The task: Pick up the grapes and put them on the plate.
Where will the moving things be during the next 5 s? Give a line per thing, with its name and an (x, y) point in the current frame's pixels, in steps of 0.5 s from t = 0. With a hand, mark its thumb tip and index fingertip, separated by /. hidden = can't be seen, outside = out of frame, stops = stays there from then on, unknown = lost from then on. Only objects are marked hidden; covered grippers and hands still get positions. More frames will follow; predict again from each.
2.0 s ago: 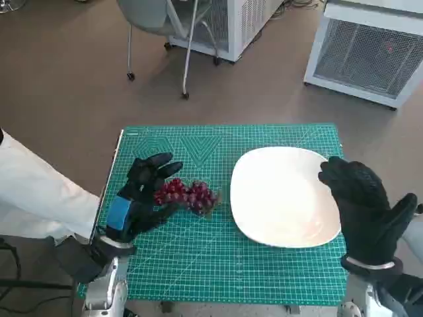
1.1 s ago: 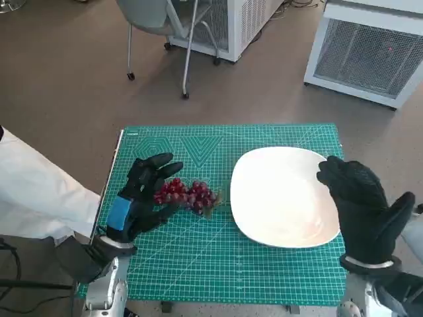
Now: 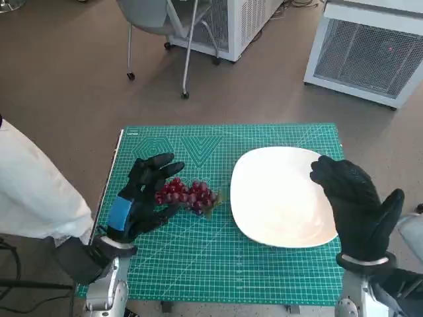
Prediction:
left black robot hand: (178, 207)/(182, 164) (180, 206)/(182, 165) (178, 212)/(184, 164) (177, 219)/(186, 163) (177, 224)/(189, 163) (185, 218)/(196, 166) (189, 214)/(200, 167) (193, 209)/(202, 173) (193, 203)/(203, 171) (192, 202)/(206, 174) (192, 201)/(206, 178)

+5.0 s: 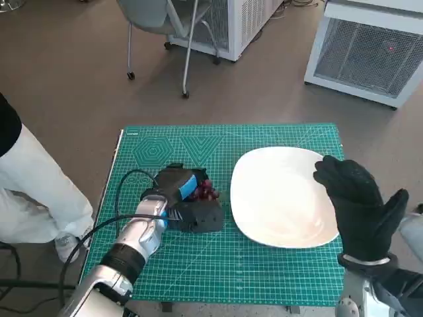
bunch of red grapes: (192, 193) (191, 194) (190, 195) (192, 183) (194, 171) (199, 165) (205, 165) (243, 162) (277, 164) (293, 170) (301, 178)
left black robot hand: (192, 201)/(206, 178) (191, 202)/(204, 179) (190, 203)/(203, 180) (191, 192)/(205, 166) (191, 181)/(207, 152) (196, 176)/(212, 146) (202, 175)/(219, 145) (239, 171)/(259, 141) (271, 171)/(296, 141) (285, 175)/(313, 146) (293, 180)/(322, 152)
right black robot hand: (403, 192)/(328, 158) (402, 192)/(327, 158) (401, 192)/(327, 158) (401, 192)/(327, 158) (401, 192)/(327, 159) (402, 192)/(327, 159) (403, 192)/(329, 158) (407, 193)/(332, 158) (414, 197)/(339, 160) (419, 202)/(346, 162) (422, 207)/(352, 164)

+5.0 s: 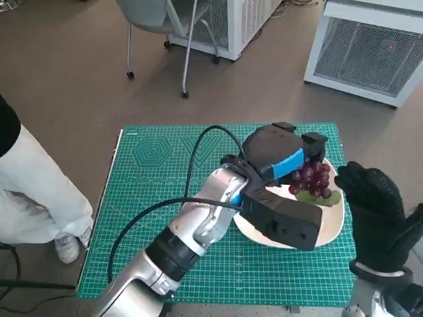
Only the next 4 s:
bunch of red grapes: (301, 178) (289, 188) (284, 193) (280, 193) (284, 194) stops
left black robot hand: (293, 180)/(322, 152) (286, 185)/(317, 153) (286, 187)/(319, 146) (288, 177)/(315, 126) (248, 168)/(256, 108) (196, 171)/(203, 120) (186, 179)/(194, 131) (184, 183)/(192, 135) (184, 185)/(192, 137)
right black robot hand: (422, 207)/(352, 164) (422, 206)/(352, 164) (422, 206)/(352, 164) (422, 206)/(352, 163) (421, 205)/(347, 163) (417, 201)/(340, 160) stops

